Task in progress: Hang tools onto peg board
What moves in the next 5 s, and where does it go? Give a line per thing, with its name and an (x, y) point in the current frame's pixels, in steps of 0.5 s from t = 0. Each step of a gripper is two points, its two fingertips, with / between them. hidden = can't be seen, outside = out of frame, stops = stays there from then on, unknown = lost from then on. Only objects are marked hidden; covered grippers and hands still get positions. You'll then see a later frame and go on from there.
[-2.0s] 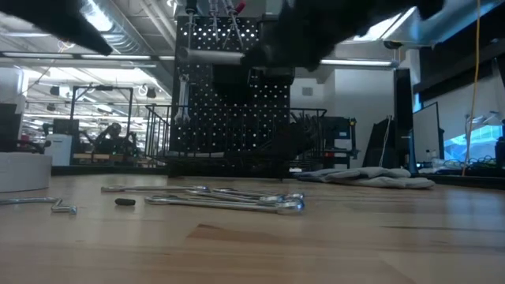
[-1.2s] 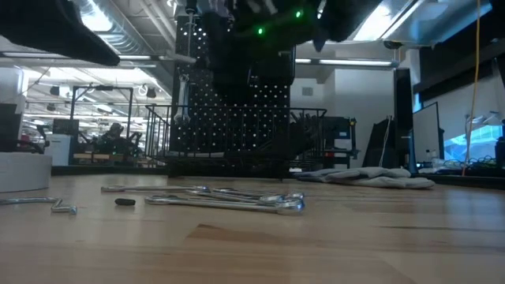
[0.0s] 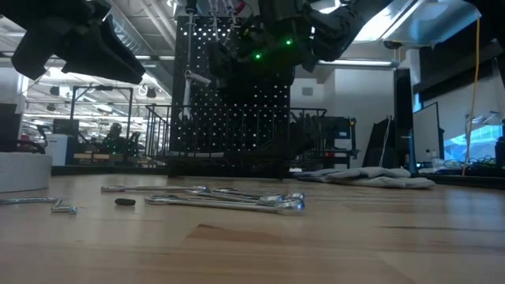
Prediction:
silver combination wrench: (204, 80) (177, 95) (175, 94) (176, 94) (177, 95) (179, 95) (180, 95) (182, 95) hidden hidden hidden
robot's left gripper: (145, 70)/(142, 77) (145, 70)/(142, 77) (144, 71)/(142, 78) (143, 73)/(144, 75) (147, 104)/(144, 100) (139, 141)/(135, 140) (155, 133)/(152, 133) (158, 131)/(155, 130) (198, 119)/(195, 115) (245, 154)/(240, 156) (238, 191)/(232, 195)
robot's right gripper: (212, 80)/(213, 80) (210, 82)/(218, 84) (233, 45)/(239, 48) (257, 63)/(256, 69) (283, 69)/(280, 72) (250, 110)/(255, 112) (292, 172)/(295, 167) (300, 199)/(303, 191) (308, 210)/(309, 201) stops

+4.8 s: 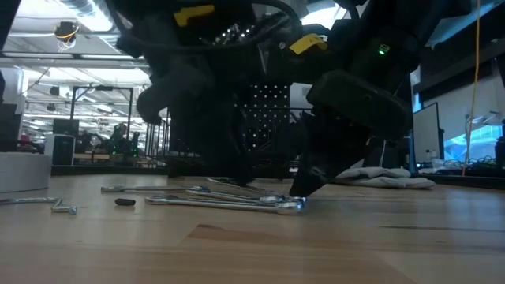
silver combination wrench: (256, 189) (252, 191) (247, 177) (241, 141) (221, 49) (182, 16) (166, 7) hidden hidden hidden hidden
robot's left gripper: (248, 177)/(243, 179) (234, 194)/(229, 196) (231, 192)/(230, 193) (225, 148)/(225, 148) (199, 59)/(199, 59) (171, 18)/(171, 18) (163, 6)/(163, 6) outside outside outside outside
robot's right gripper: (310, 211)/(310, 202) (310, 212)/(310, 202) (309, 167)/(310, 161) (323, 70)/(326, 68) (324, 51)/(328, 49) (303, 66)/(306, 59) (208, 48)/(212, 51) outside outside outside outside

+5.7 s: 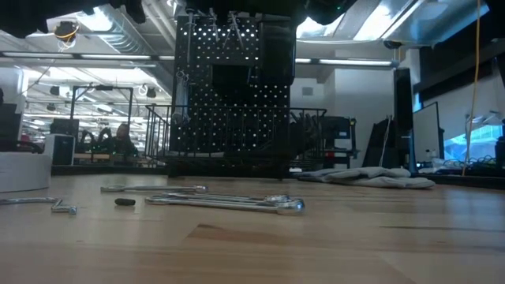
silver combination wrench: (180, 95) (180, 95) (180, 95) (173, 95) (163, 95) stops
silver combination wrench: hidden (170, 2) (189, 39) (194, 65) (189, 59) (181, 48) (175, 64) (169, 80) (169, 78) (167, 75) (167, 69)
black pegboard with wire rack: (234, 97) (234, 97) (234, 97) (227, 97) (219, 97) stops
robot's left gripper: outside outside (152, 42)/(152, 42) (145, 65)/(145, 65) (143, 70)/(143, 70) (141, 81)/(141, 81) (141, 88)/(141, 88) (141, 87)/(141, 87) (141, 86)/(141, 86) (142, 88)/(142, 88) (144, 102)/(144, 102)
robot's right gripper: outside outside (197, 52)/(197, 52) (199, 78)/(200, 78) (205, 68)/(205, 68) (177, 61)/(178, 62) (175, 78)/(175, 78) (179, 87)/(180, 87) (183, 89)/(184, 89) (176, 82)/(177, 82) (177, 81)/(178, 81)

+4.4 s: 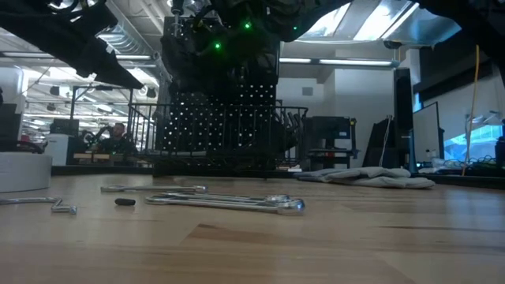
silver combination wrench: (167, 76) (167, 71) (168, 56) (169, 41) (163, 25) (157, 8) hidden (151, 13) (147, 37) (158, 53) (160, 74)
robot's left gripper: (142, 86)/(142, 86) (144, 102)/(144, 102) (144, 101)/(144, 101) (150, 56)/(150, 56) (156, 39)/(156, 31) (160, 19)/(158, 10) outside (157, 2)/(157, 2) (145, 41)/(145, 40) (165, 70)/(165, 70) (163, 89)/(163, 89)
robot's right gripper: (176, 82)/(178, 83) (176, 79)/(177, 79) (182, 89)/(183, 90) (186, 53)/(187, 53) (173, 37)/(174, 37) (157, 12)/(158, 13) outside outside (198, 15)/(201, 22) (229, 80)/(230, 84) (225, 93)/(227, 97)

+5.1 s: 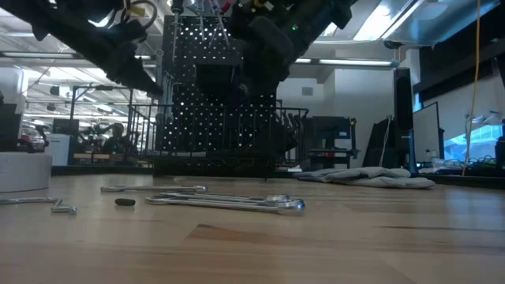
silver combination wrench: (159, 77) (160, 82) (163, 85) (162, 89) (162, 93) (163, 94) (163, 95) (166, 96) stops
robot's left gripper: (162, 93)/(162, 93) (163, 98)/(163, 98) (168, 107)/(168, 107) (165, 103)/(165, 103) (163, 108)/(163, 108) (161, 112)/(164, 110) (162, 86)/(165, 83) (164, 83)/(169, 82) (165, 87)/(172, 88) (164, 90)/(170, 91) (154, 71)/(159, 70)

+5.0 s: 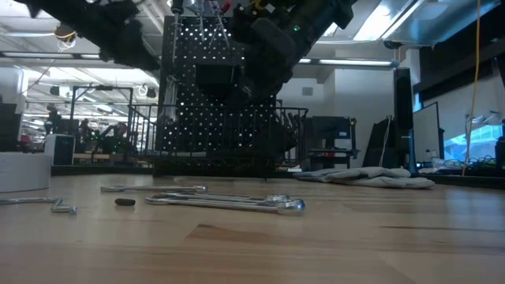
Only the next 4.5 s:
robot's left gripper: (154, 71)/(159, 70) (148, 60)/(144, 52) (130, 69)/(119, 56) (130, 142)/(123, 142) (133, 160)/(125, 163) (133, 160)/(125, 163) (141, 154)/(134, 155) (156, 160)/(152, 161) (163, 198)/(158, 201) (159, 204)/(157, 204)
robot's right gripper: (229, 97)/(231, 100) (247, 70)/(246, 76) (252, 62)/(249, 68) (209, 91)/(213, 95) (200, 156)/(201, 157) (199, 165)/(199, 165) (205, 179)/(206, 178) (215, 197)/(216, 197) (212, 202)/(212, 202) (210, 200)/(210, 200)

